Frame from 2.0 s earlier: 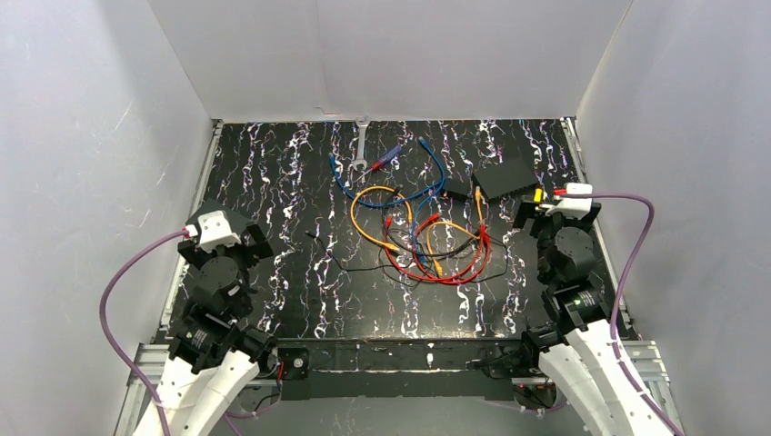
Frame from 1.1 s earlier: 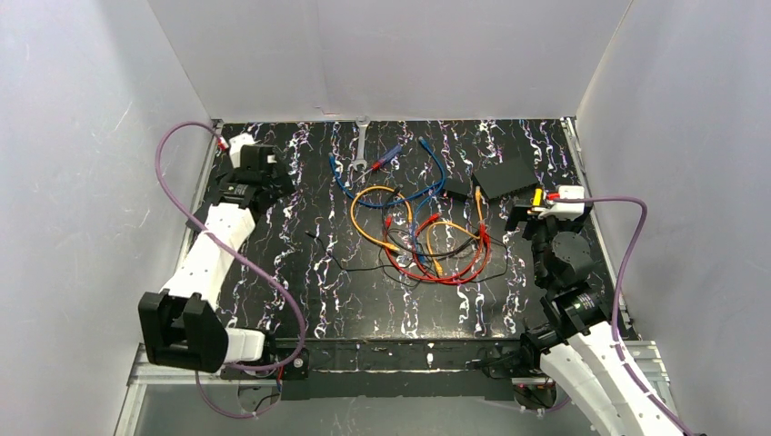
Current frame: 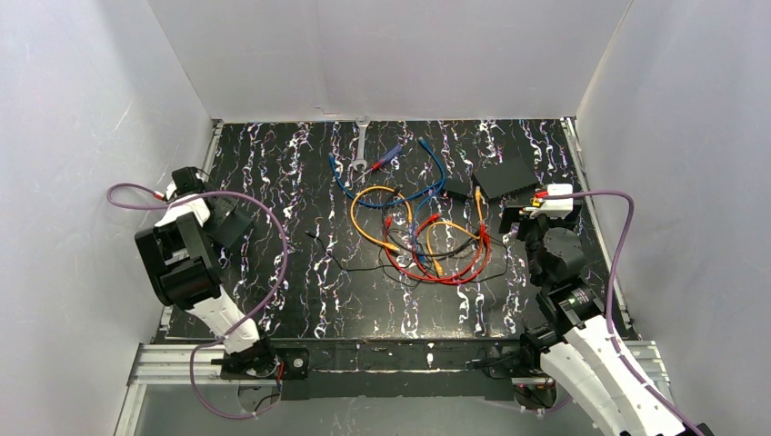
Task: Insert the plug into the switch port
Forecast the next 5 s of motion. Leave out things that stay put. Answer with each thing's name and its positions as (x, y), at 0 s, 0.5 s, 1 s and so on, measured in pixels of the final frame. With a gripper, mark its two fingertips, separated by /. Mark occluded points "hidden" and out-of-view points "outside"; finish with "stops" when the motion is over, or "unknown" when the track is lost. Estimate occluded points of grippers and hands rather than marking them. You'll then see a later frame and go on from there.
black network switch: (223, 223) (250, 203) (256, 199) (257, 199) (275, 206) (298, 216) (305, 227) (303, 227) stops
left gripper: (199, 220)/(225, 205) (245, 207)/(272, 211) (234, 155)/(257, 147) (220, 171)/(244, 164) (250, 178)/(273, 175) (289, 184)/(312, 184) (319, 196)/(342, 199) (320, 229)/(345, 233) (311, 233)/(338, 235) (282, 226)/(316, 226) (249, 232)/(301, 232)
right gripper: (505, 226)/(564, 228) (505, 226)/(564, 228) (505, 228)/(564, 229) (505, 228)/(564, 229) (505, 228)/(565, 230) (506, 229)/(566, 231) (506, 230)/(569, 232) (507, 230)/(570, 232) (506, 229)/(568, 232) (481, 220)/(525, 224) (440, 212)/(475, 211)

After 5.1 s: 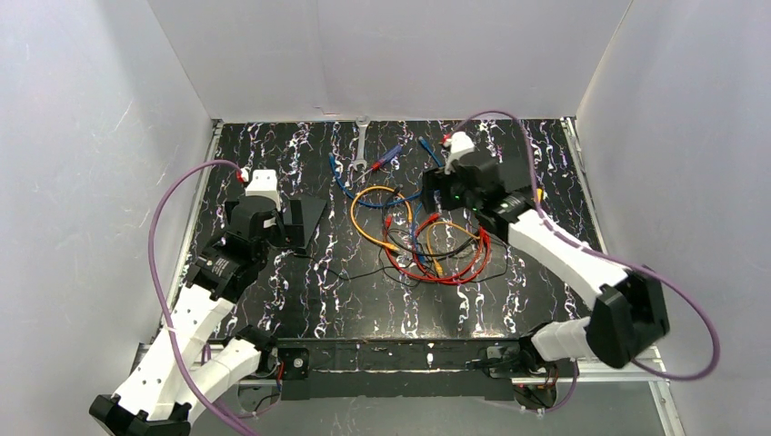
yellow ethernet cable: (381, 218) (381, 218) (381, 218) (381, 218) (379, 204) (386, 176) (413, 177) (441, 178) (444, 178) (443, 184) (443, 187)
left gripper: (240, 235)/(298, 235) (240, 235)/(298, 235) (240, 235)/(298, 235) (240, 235)/(298, 235) (240, 235)/(298, 235) (246, 235)/(302, 235) (265, 236)/(316, 237) (283, 237)/(329, 238) (326, 238)/(362, 230) (370, 243)/(400, 228) (399, 258)/(416, 232)
right gripper: (428, 210)/(461, 207) (392, 226)/(420, 219) (361, 240)/(382, 230) (365, 242)/(376, 236) (370, 229)/(375, 227) (381, 200)/(387, 198) (398, 203)/(405, 201) (416, 206)/(422, 203) (417, 194)/(423, 193) (413, 199)/(419, 198) (413, 201)/(419, 200)

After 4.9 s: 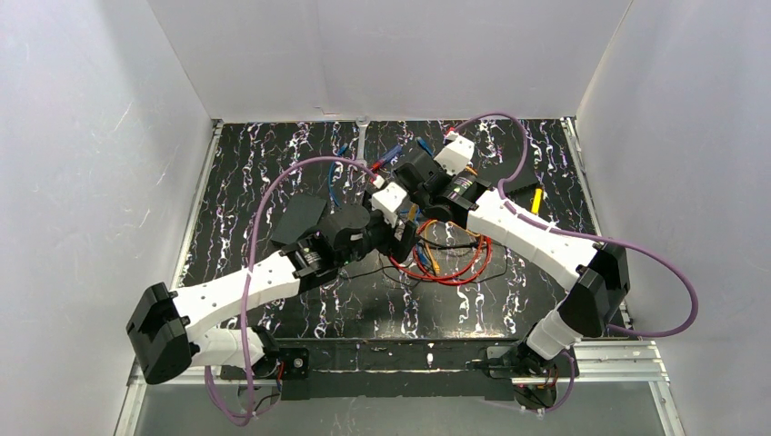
yellow ethernet cable: (443, 187) (443, 188) (440, 190) (428, 188) (384, 159) (402, 237) (415, 272) (417, 276) (417, 277) (413, 279) (410, 281)
left gripper: (399, 259)/(417, 232) (400, 250)/(413, 226) (402, 229)/(407, 222) (382, 218)/(387, 212) (335, 176)/(340, 171) (351, 220)/(352, 214) (358, 246)/(358, 238) (360, 251)/(360, 242) (360, 251)/(360, 241) (352, 245)/(352, 223) (326, 226)/(335, 211)
right gripper: (413, 201)/(419, 200) (413, 203)/(419, 201) (410, 203)/(416, 201) (407, 200)/(410, 192) (416, 210)/(409, 180) (409, 240)/(391, 215) (374, 251)/(375, 215) (367, 250)/(366, 228) (366, 247)/(366, 240) stops

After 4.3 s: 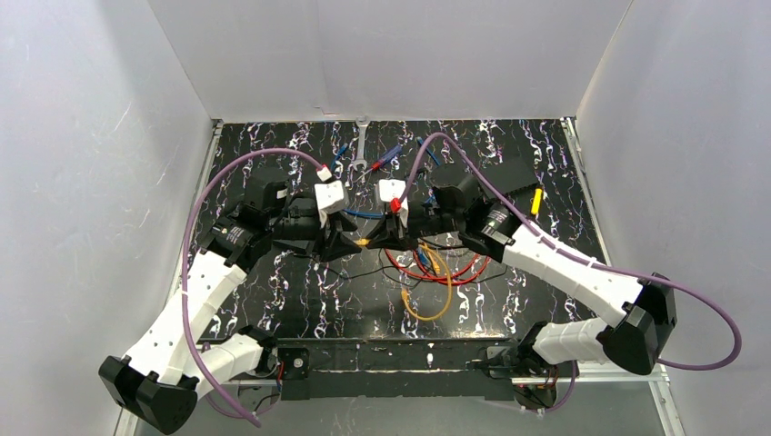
black network switch: (299, 224) (299, 224) (299, 224) (299, 224) (310, 235) (319, 246) stops
yellow ethernet cable: (414, 278) (411, 281) (407, 283) (404, 285) (400, 291) (393, 297) (381, 296) (372, 288) (369, 284) stops
left gripper: (360, 252)/(358, 228) (335, 232)/(341, 215) (309, 213)/(324, 203) (284, 193)/(308, 191) (299, 209)/(324, 208) (308, 225)/(333, 226) (309, 231)/(335, 233) stops
right gripper: (366, 247)/(366, 240) (367, 249)/(367, 242) (368, 251)/(369, 244) (369, 253)/(370, 247) (372, 257)/(374, 251) (372, 263)/(375, 257) (367, 259)/(371, 254) (362, 249)/(365, 244) stops

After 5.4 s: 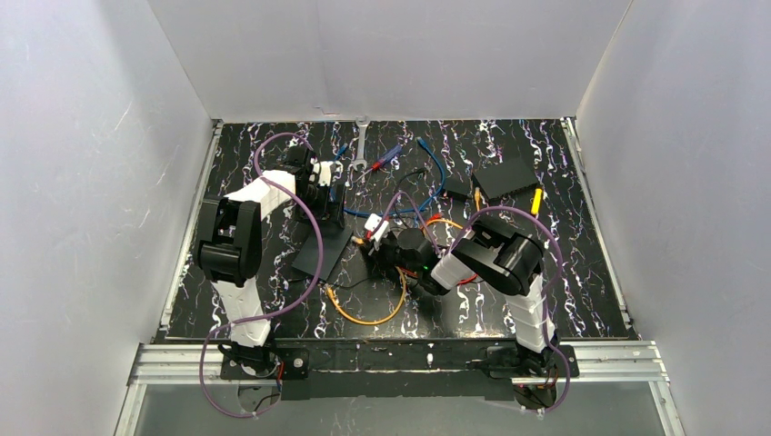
left gripper: (312, 228)/(339, 230) (312, 228)/(339, 230) (312, 228)/(339, 230) (313, 228)/(340, 230) (314, 225)/(340, 228) (314, 222)/(341, 225) (313, 217)/(341, 220) (286, 216)/(323, 219) (253, 231)/(301, 229) (254, 237)/(303, 234) (266, 238)/(314, 233)
right gripper: (361, 247)/(365, 242) (360, 246)/(364, 241) (360, 245)/(364, 240) (360, 243)/(364, 239) (359, 240)/(363, 236) (358, 237)/(361, 233) (356, 243)/(361, 234) (364, 246)/(376, 234) (376, 240)/(398, 230) (427, 229)/(455, 224) (451, 235)/(476, 229)

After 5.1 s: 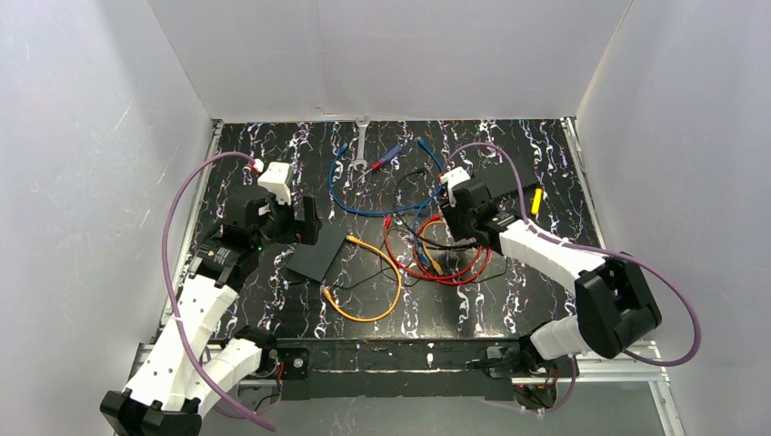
yellow ethernet cable: (452, 230) (454, 222) (439, 193) (417, 184) (396, 176) (410, 186) (423, 196) (409, 194) (394, 210) (374, 244) (367, 259)
left gripper: (270, 238)/(317, 232) (272, 237)/(319, 231) (272, 237)/(319, 231) (273, 237)/(320, 231) (273, 237)/(322, 231) (275, 237)/(323, 231) (276, 237)/(324, 231) (276, 237)/(325, 231) (282, 239)/(327, 230) (308, 244)/(342, 228) (331, 254)/(360, 242)
right gripper: (453, 238)/(477, 232) (455, 241)/(460, 238) (454, 211)/(459, 209) (427, 190)/(430, 185) (405, 181)/(408, 176) (425, 193)/(427, 189) (438, 205)/(441, 201) (424, 203)/(426, 198) (407, 216)/(408, 211) (386, 242)/(388, 237) (377, 258)/(378, 254)

